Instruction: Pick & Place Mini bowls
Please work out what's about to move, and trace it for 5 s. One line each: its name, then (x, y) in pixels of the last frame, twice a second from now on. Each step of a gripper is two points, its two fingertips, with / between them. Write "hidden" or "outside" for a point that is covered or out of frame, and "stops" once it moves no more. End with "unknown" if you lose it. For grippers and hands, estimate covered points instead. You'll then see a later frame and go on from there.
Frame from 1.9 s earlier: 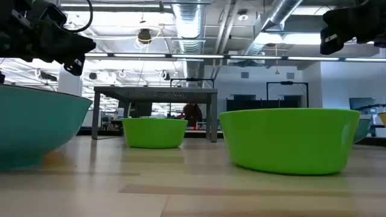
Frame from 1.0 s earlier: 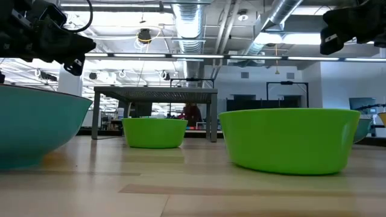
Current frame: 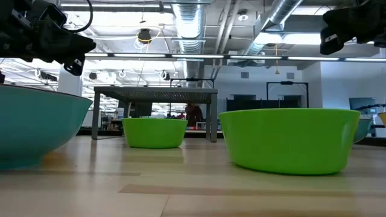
robot's left gripper: (94, 46)/(92, 44) (94, 46)/(92, 44) (93, 20)/(91, 18) (95, 22)/(91, 17) outside (61, 15)/outside (21, 74)/outside (3, 116)/outside (25, 128)/(19, 128) (86, 68)/(86, 68) (130, 36)/(130, 36)
robot's right gripper: (324, 17)/(323, 18) (324, 17)/(323, 18) (324, 17)/(323, 18) (324, 17)/(323, 18) (324, 16)/(323, 17) (323, 16)/(322, 17) outside (283, 4)/(278, 11) (279, 9)/(274, 14) (274, 23)/(271, 27) (268, 23)/(265, 27)

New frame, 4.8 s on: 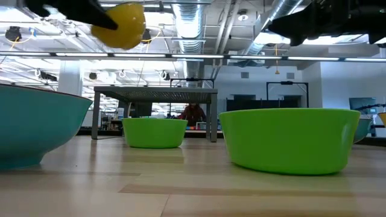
small yellow bowl: (119, 26) (121, 52) (123, 72) (124, 79) stops
small yellow bowl: hidden hidden hidden hidden hidden hidden hidden hidden hidden (251, 102) (236, 94)
robot's left gripper: (118, 27)/(118, 27) (133, 57)/(133, 57) (127, 74)/(127, 75) (126, 81)/(127, 81) (125, 79)/(127, 81) (130, 69)/(133, 74) (142, 39)/(142, 39) (143, 33)/(141, 31) (145, 36)/(142, 34) (145, 35)/(143, 33) (160, 12)/(150, 4)
robot's right gripper: (270, 24)/(267, 28) (267, 21)/(264, 25) (268, 19)/(265, 23) (268, 23)/(263, 27) (267, 23)/(263, 27) (265, 28)/(260, 34) (251, 53)/(245, 58) (293, 80)/(277, 86) (303, 131)/(286, 131) (289, 125)/(286, 125) (252, 91)/(251, 91)

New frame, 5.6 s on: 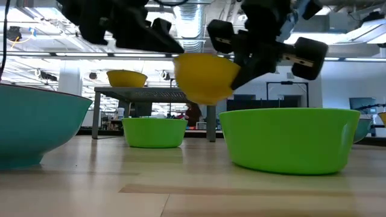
small yellow bowl: (207, 78) (202, 74) (196, 65) (189, 63) (180, 45) (161, 37) (136, 35) (130, 51) (125, 63) (125, 67) (124, 72)
robot's left gripper: (181, 51)/(170, 51) (184, 65)/(172, 67) (176, 65)/(169, 67) (172, 67)/(171, 67) (175, 60)/(175, 60) (158, 14)/(158, 14) (141, 36)/(141, 36) (130, 56)/(130, 57) (124, 66)/(124, 67) (124, 67)/(124, 67) (126, 73)/(126, 75)
robot's right gripper: (231, 86)/(230, 86) (228, 79)/(225, 78) (220, 60)/(215, 59) (213, 53)/(201, 50) (226, 40)/(215, 33) (249, 52)/(242, 51) (245, 70)/(243, 69) stops

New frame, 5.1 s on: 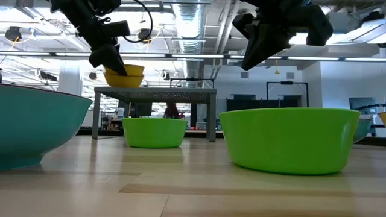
small teal bowl: (346, 130) (346, 130) (346, 130) (346, 130) (346, 130) (346, 130) (346, 130) (346, 130) (343, 131) (336, 115) (280, 73)
robot's left gripper: (126, 71)/(125, 74) (128, 64)/(128, 68) (131, 62)/(131, 66) (142, 45)/(141, 49) (138, 30)/(134, 28) (123, 45)/(117, 40) (121, 56)/(115, 52) (122, 55)/(116, 50) (124, 53)/(118, 48) (125, 50)/(120, 45) (126, 48)/(121, 43)
robot's right gripper: (244, 69)/(244, 69) (242, 71)/(242, 71) (240, 72)/(238, 71) (241, 72)/(237, 71) (243, 71)/(239, 70) (267, 85)/(264, 84) (317, 95)/(312, 93) (337, 116)/(335, 112) (337, 132)/(337, 128) (344, 118)/(344, 118) (289, 70)/(288, 70)

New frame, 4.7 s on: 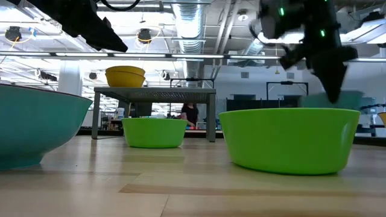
small teal bowl: (332, 105) (246, 52) (210, 39) (189, 52) (167, 69) (171, 74) (170, 74) (170, 74) (169, 77) (168, 79) (168, 80)
robot's left gripper: (126, 49)/(120, 44) (126, 48)/(120, 43) (120, 45)/(111, 37) (124, 45)/(117, 39) stops
robot's right gripper: (333, 101)/(333, 101) (257, 48)/(257, 48) (222, 42)/(221, 42) (194, 56)/(194, 55) (177, 72)/(177, 72) (180, 76)/(180, 75) (179, 76)/(178, 75) (179, 76)/(178, 75) (176, 84)/(175, 83) (178, 83)/(177, 82) (179, 84)/(176, 81)

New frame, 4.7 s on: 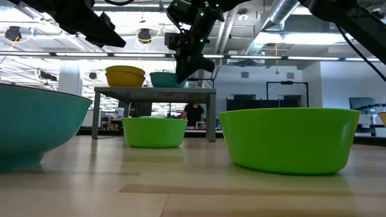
yellow bowl with patterned interior: (384, 120) (384, 120) (384, 120) (384, 120) (384, 120) (384, 120) (384, 120) (375, 117) (329, 103) (275, 96) (249, 97)
robot's left gripper: (124, 44)/(116, 39) (124, 44)/(116, 39) (124, 44)/(117, 38) (130, 33)/(123, 26) (131, 31)/(125, 23) (131, 31)/(125, 23) (132, 30)/(125, 22) (132, 28)/(126, 20) (139, 10)/(132, 2) (147, 1)/outside (192, 43)/(189, 51)
robot's right gripper: (179, 83)/(177, 81) (179, 80)/(175, 76) (192, 29)/(188, 26) outside outside/(291, 3) (380, 57)/(366, 64) outside outside (365, 112)/(364, 112) (266, 93)/(267, 94) (262, 99)/(263, 99)

